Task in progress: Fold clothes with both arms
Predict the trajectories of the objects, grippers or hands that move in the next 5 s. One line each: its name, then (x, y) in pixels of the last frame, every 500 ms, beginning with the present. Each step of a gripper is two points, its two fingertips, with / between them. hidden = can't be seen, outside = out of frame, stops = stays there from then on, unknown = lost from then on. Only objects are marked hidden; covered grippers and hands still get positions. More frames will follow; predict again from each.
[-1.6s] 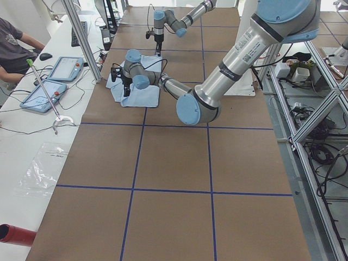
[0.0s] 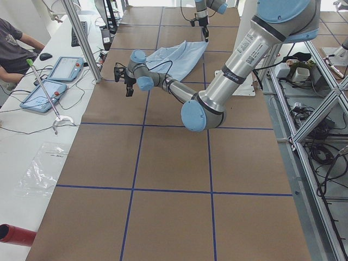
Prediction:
light blue shirt: (176, 61) (181, 62) (185, 62) (186, 63) (186, 63) (186, 63) (186, 63) (186, 62) (186, 62) (186, 62) (178, 66)
robot's left gripper: (127, 96)/(126, 84) (129, 95)/(128, 83) (135, 93)/(135, 82) (158, 85)/(157, 75) (176, 87)/(173, 77) (180, 89)/(177, 80) (179, 89)/(175, 80) (177, 89)/(174, 82) (176, 87)/(175, 83) (173, 84)/(173, 84) (157, 84)/(157, 84)
robot's right gripper: (207, 42)/(207, 42) (220, 44)/(220, 44) (211, 42)/(209, 42) (196, 35)/(193, 35) (187, 33)/(185, 32) stops

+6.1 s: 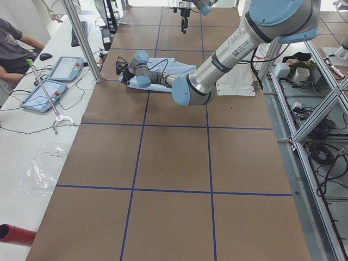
robot's left gripper: (123, 82)/(123, 82) (121, 85)/(122, 79) (127, 92)/(127, 81) (138, 93)/(139, 82) (145, 88)/(146, 77) (147, 88)/(147, 77) (149, 89)/(149, 77) (151, 90)/(152, 79) (152, 89)/(153, 78) (153, 89)/(153, 77) (167, 88)/(165, 77)
robot's right gripper: (184, 33)/(183, 32) (180, 36)/(179, 34) (175, 40)/(174, 37) (178, 50)/(177, 45) (186, 64)/(183, 57) (190, 70)/(187, 62) (191, 71)/(187, 63) (187, 68)/(185, 60) (183, 58)/(181, 50) (181, 51)/(178, 43) (183, 51)/(181, 43)

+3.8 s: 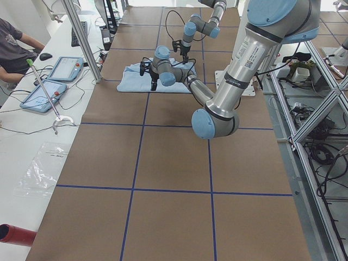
robot's left gripper: (152, 90)/(153, 79) (152, 89)/(153, 78) (159, 88)/(159, 77) (180, 88)/(178, 77) (195, 90)/(191, 80) (196, 92)/(192, 83) (196, 93)/(192, 85) (195, 92)/(193, 86) (194, 89)/(194, 88) (191, 87)/(191, 87) (191, 86)/(191, 86)
robot's right gripper: (184, 63)/(181, 55) (182, 52)/(179, 43) (181, 50)/(179, 43) (187, 53)/(186, 46) (189, 54)/(189, 48) (189, 54)/(189, 48) (189, 54)/(189, 49) (189, 54)/(189, 49) (189, 54)/(189, 48) (191, 56)/(191, 50) (191, 63)/(194, 57)

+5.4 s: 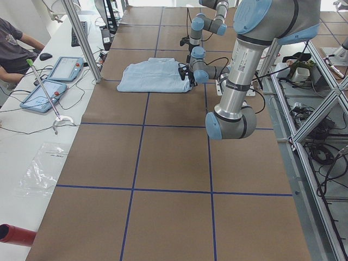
light blue shirt: (157, 77) (157, 77) (157, 77) (157, 77) (157, 77) (158, 76) (159, 75) (161, 75) (170, 75) (179, 76) (176, 75)
robot's left gripper: (191, 86)/(191, 86) (191, 86)/(191, 86) (191, 86)/(191, 86) (191, 86)/(191, 86) (191, 86)/(191, 86) (191, 86)/(190, 86) (191, 81)/(191, 81) (196, 76)/(196, 76) (209, 70)/(209, 70) (212, 68)/(212, 68) (196, 70)/(196, 70)
robot's right gripper: (189, 66)/(194, 61) (191, 69)/(196, 63) (193, 71)/(198, 64) (193, 71)/(197, 65) (194, 70)/(195, 68) (193, 69)/(193, 68) (193, 66)/(193, 66) (198, 62)/(198, 62) (209, 55)/(209, 55) (209, 54)/(209, 54) (193, 55)/(193, 55)

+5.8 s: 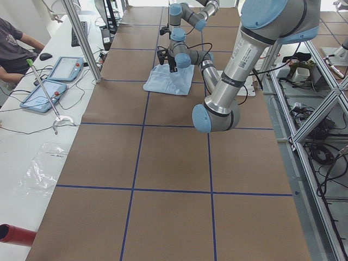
robot's left gripper: (171, 72)/(171, 72) (162, 73)/(162, 72) (157, 74)/(157, 73) (154, 78)/(154, 78) (151, 81)/(151, 81) (142, 85)/(141, 78) (135, 96)/(135, 84) (127, 114)/(130, 101) (124, 136)/(132, 123) (133, 161)/(143, 147) (131, 174)/(142, 160)
robot's right gripper: (174, 56)/(174, 56) (164, 58)/(165, 58) (157, 60)/(158, 60) (156, 61)/(156, 61) (155, 62)/(156, 62) (153, 62)/(157, 58) (152, 58)/(156, 53) (151, 41)/(152, 35) (157, 20)/(155, 15) (165, 8)/(163, 3) (169, 7)/(168, 3)

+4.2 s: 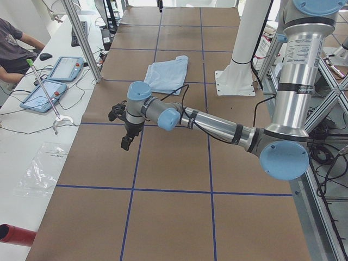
robot's left gripper: (127, 149)/(136, 136) (133, 166)/(143, 152) (132, 181)/(142, 165) (142, 189)/(149, 171) (148, 187)/(154, 168) (147, 187)/(154, 169) (148, 187)/(154, 169) (149, 187)/(152, 168) stops
robot's right gripper: (161, 12)/(159, 7) (168, 8)/(166, 3) (169, 7)/(168, 3) (167, 6)/(167, 2) (168, 6)/(168, 1) (171, 4)/outside stops

